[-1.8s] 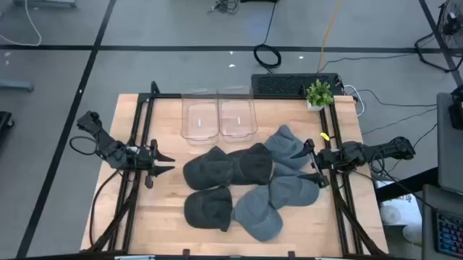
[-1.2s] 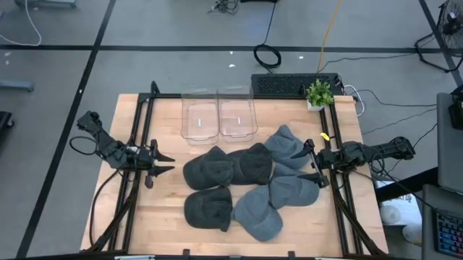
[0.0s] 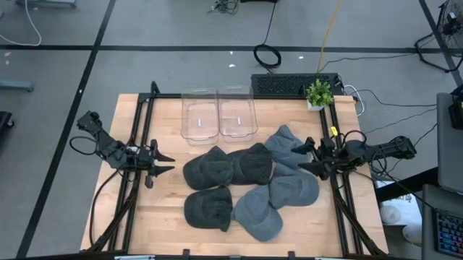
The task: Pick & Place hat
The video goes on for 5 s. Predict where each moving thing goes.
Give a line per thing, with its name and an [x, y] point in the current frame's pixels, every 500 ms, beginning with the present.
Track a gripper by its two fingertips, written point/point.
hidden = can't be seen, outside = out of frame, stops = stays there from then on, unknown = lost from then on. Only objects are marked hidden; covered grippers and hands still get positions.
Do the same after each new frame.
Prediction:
gray baseball cap: [287, 148] [287, 148] [287, 148] [287, 148] [289, 148] [290, 148] [287, 145] [277, 137] [267, 125] [257, 112] [247, 98]
robot's right gripper: [294, 167]/[289, 154] [284, 154]/[287, 139] [279, 144]/[287, 130] [287, 156]/[293, 141] [288, 148]/[295, 134] [289, 150]/[296, 138] [291, 149]/[293, 146] [283, 139]/[283, 139] [264, 125]/[264, 125] [244, 124]/[244, 124] [255, 101]/[255, 101]

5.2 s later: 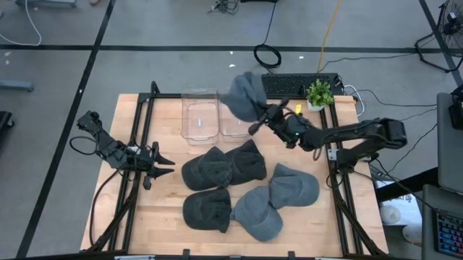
gray baseball cap: [245, 97] [235, 101] [235, 106] [233, 110] [232, 112] [233, 112] [234, 113] [235, 112] [237, 110] [237, 107] [233, 109]
robot's right gripper: [252, 100]/[252, 100] [242, 103]/[242, 103] [241, 110]/[241, 110] [238, 114]/[239, 114] [236, 114]/[241, 111] [231, 118]/[235, 111] [230, 128]/[230, 128] [230, 116]/[230, 116] [237, 102]/[237, 102] [265, 110]/[265, 110] [254, 114]/[254, 114]

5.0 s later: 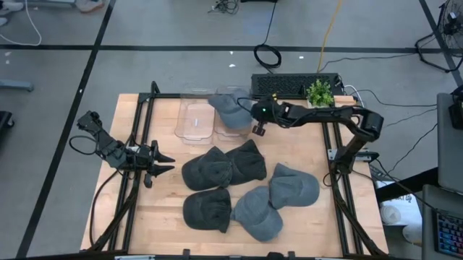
gray baseball cap: [233, 109] [229, 114] [229, 116] [229, 116] [231, 117] [232, 118] [234, 118] [236, 118] [237, 118] stops
robot's right gripper: [254, 114]/[254, 114] [246, 123]/[246, 123] [238, 119]/[238, 119] [230, 121]/[230, 121] [234, 125]/[234, 125] [238, 124]/[238, 124] [230, 119]/[230, 119] [236, 129]/[236, 129] [228, 112]/[228, 112] [230, 126]/[230, 126] [227, 116]/[227, 116]

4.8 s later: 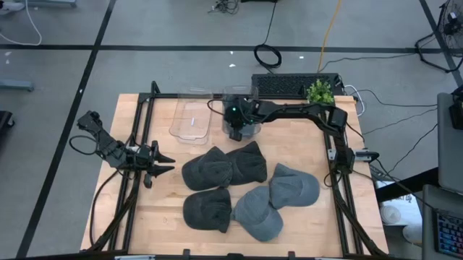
gray baseball cap: [293, 187] [293, 187] [293, 187] [293, 187] [293, 187] [293, 187] [293, 187] [293, 181] [288, 176] [273, 156] [257, 129]
robot's right gripper: [229, 122]/[229, 122] [232, 113]/[232, 113] [234, 119]/[234, 119] [233, 120]/[233, 120] [241, 127]/[241, 127] [272, 166]/[272, 160] [291, 189]/[293, 177] [292, 185]/[293, 175] [286, 178]/[286, 178] [277, 148]/[277, 148] [268, 117]/[268, 117]

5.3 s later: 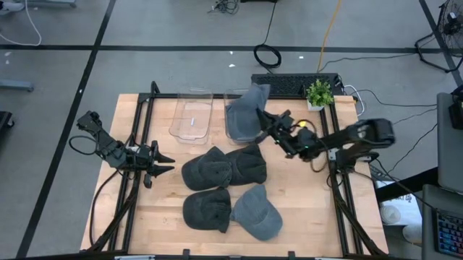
gray baseball cap: [247, 110] [239, 110] [239, 117] [238, 121] [239, 122] [239, 123] [239, 121] [239, 116] stops
robot's right gripper: [257, 109]/[257, 109] [242, 110]/[242, 110] [244, 117]/[244, 117] [243, 119]/[244, 119] [240, 120]/[247, 116] [234, 119]/[239, 112] [224, 125]/[224, 125] [231, 115]/[231, 115] [225, 112]/[225, 112] [226, 114]/[226, 114] [232, 105]/[232, 105]

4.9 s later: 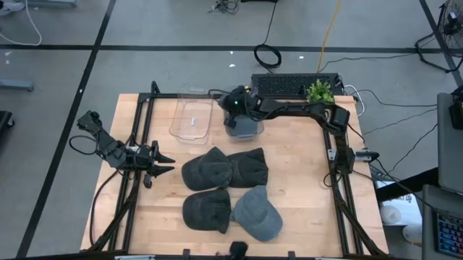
gray baseball cap: [241, 116] [244, 118] [242, 121] [241, 121] [238, 121] [235, 120] [234, 120] [230, 120] stops
clear plastic bin: [243, 114] [245, 117] [244, 118] [242, 118] [238, 118] [234, 118] [233, 118] [228, 119] stops
robot's right gripper: [226, 106]/[226, 106] [231, 111]/[231, 111] [234, 112]/[234, 112] [270, 132]/[270, 132] [258, 133]/[258, 133] [251, 131]/[251, 131] [256, 120]/[256, 120] [246, 120]/[246, 120] [243, 135]/[243, 135] [256, 182]/[253, 171] [258, 202]/[252, 190]

